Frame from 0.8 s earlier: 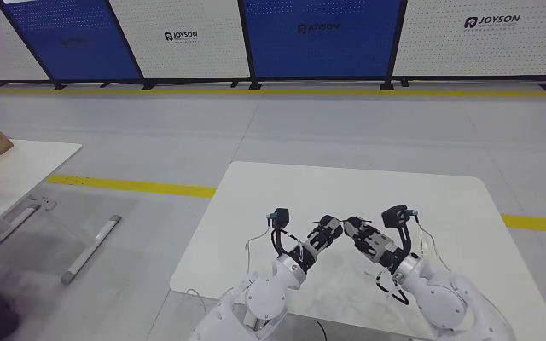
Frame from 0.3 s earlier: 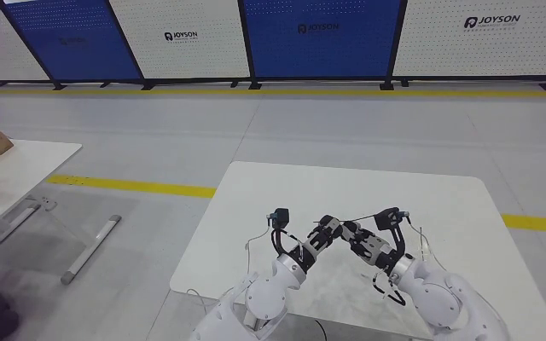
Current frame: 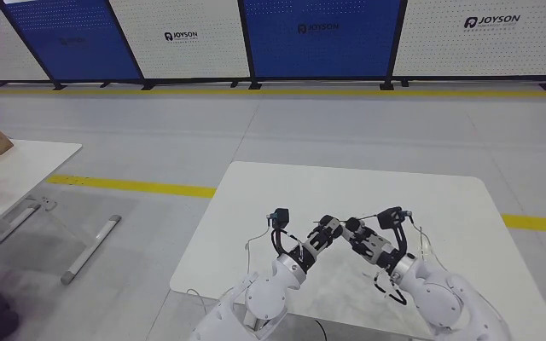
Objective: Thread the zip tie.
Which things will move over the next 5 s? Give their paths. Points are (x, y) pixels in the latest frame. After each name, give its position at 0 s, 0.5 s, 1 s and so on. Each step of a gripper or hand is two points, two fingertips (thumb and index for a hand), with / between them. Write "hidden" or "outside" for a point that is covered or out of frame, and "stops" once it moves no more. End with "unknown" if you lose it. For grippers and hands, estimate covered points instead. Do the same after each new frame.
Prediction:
black zip tie: (346, 221) (345, 220) (338, 221) (337, 221) (335, 222) (334, 222) (334, 222) (334, 222) (330, 219) (320, 213) (315, 212)
robot's left gripper: (338, 218)/(338, 218) (338, 218)/(338, 218) (338, 218)/(338, 218) (338, 218)/(338, 218) (338, 218)/(338, 218) (338, 218)/(338, 218) (338, 218)/(338, 218) (338, 218)/(338, 218) (338, 218)/(338, 218) (326, 211)/(326, 211) (316, 207)/(316, 207)
robot's right gripper: (336, 227)/(345, 223) (337, 223)/(344, 220) (340, 222)/(340, 222) (336, 227)/(336, 227) (335, 232)/(336, 231) (338, 234)/(338, 234) (338, 238)/(339, 238) (353, 229)/(374, 222) (405, 220)/(420, 221) (422, 214)/(432, 220) (450, 212)/(449, 223)

